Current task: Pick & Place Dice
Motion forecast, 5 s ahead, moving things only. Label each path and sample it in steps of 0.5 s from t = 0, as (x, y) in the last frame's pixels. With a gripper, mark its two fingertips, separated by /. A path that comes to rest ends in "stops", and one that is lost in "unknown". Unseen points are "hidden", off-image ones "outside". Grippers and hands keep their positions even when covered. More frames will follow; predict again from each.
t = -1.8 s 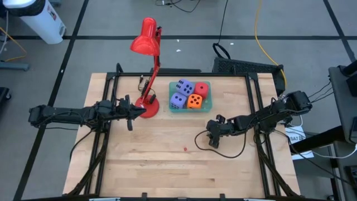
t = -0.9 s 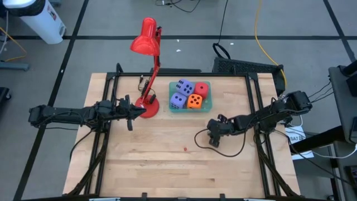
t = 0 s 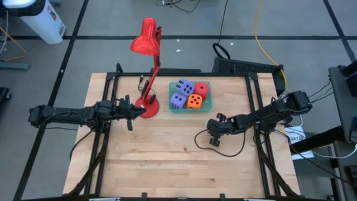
small dark die: hidden (202, 128) hidden hidden hidden hidden (205, 102) stops
robot's right gripper: (208, 132)/(208, 130) (201, 129)/(202, 127) (204, 100)/(205, 99) (202, 104)/(206, 96) (202, 102)/(202, 98) (224, 104)/(224, 104) (220, 109)/(220, 109) (220, 112)/(220, 112) (219, 113)/(219, 113) (199, 124)/(199, 120) (184, 151)/(183, 144)

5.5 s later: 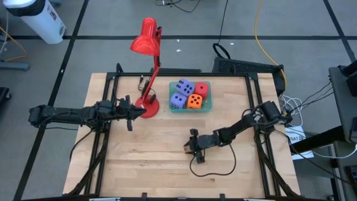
small red die: (185, 149) (185, 149) (185, 146) (197, 131) (214, 115) (215, 115) (215, 114) (215, 112) (216, 112) (219, 110) (221, 109)
robot's right gripper: (185, 153)/(184, 146) (184, 152)/(183, 147) (183, 148)/(183, 146) (190, 132)/(190, 130) (214, 116)/(214, 114) (215, 115)/(215, 113) (214, 114)/(214, 112) (214, 112)/(214, 110) (215, 112)/(215, 110) (218, 110)/(219, 108) (220, 108)/(220, 107)

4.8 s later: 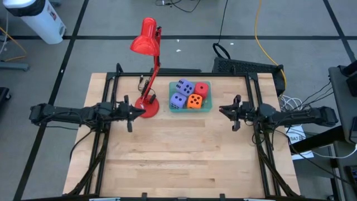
small red die: (221, 109) (221, 108) (223, 107) (225, 106) (225, 107) (215, 97) hidden hidden hidden hidden hidden
robot's right gripper: (220, 109)/(220, 107) (220, 107)/(220, 105) (223, 106)/(223, 104) (224, 106)/(224, 105) (224, 106)/(224, 105) (215, 98)/(216, 96) (206, 99)/(206, 98) (204, 105)/(205, 103) (201, 105)/(204, 100) (202, 106)/(204, 98) (202, 102)/(203, 94)

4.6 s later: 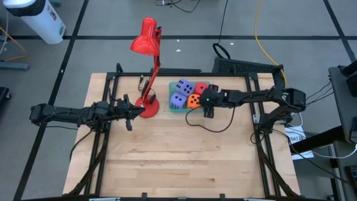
small red die: hidden hidden (197, 100) (198, 102) (213, 114) (225, 123) (226, 123) (226, 123) (226, 123) hidden hidden
robot's left gripper: (145, 108)/(146, 109) (145, 108)/(146, 110) (150, 110)/(150, 111) (173, 103)/(173, 103) (190, 100)/(190, 100) (167, 100)/(167, 100) (148, 108)/(148, 108) (140, 106)/(140, 106) stops
robot's right gripper: (202, 105)/(204, 97) (202, 102)/(202, 94) (199, 101)/(200, 93) (198, 101)/(199, 93) (201, 99)/(204, 92) (214, 102)/(217, 96) (224, 109)/(225, 106) (226, 110)/(227, 106) (223, 120)/(225, 118) (222, 125)/(227, 120) (225, 127)/(229, 119)

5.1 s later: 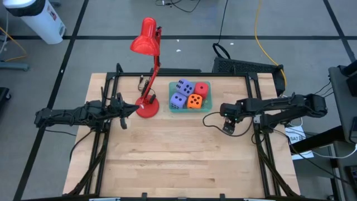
robot's right gripper: (226, 126)/(230, 118) (226, 126)/(229, 120) (226, 125)/(228, 121) (223, 125)/(224, 124) (207, 118)/(207, 116) (224, 107)/(223, 105) (231, 108)/(231, 106) (226, 113)/(226, 111) (224, 114)/(224, 112) (225, 103)/(225, 101) (211, 91)/(212, 89)

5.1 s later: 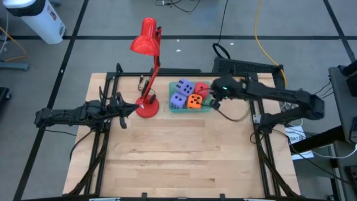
robot's right gripper: (210, 92)/(211, 90) (204, 103)/(205, 101) (201, 102)/(204, 93) (205, 100)/(208, 93) (222, 94)/(222, 94) (230, 101)/(230, 101) (226, 109)/(226, 109) stops

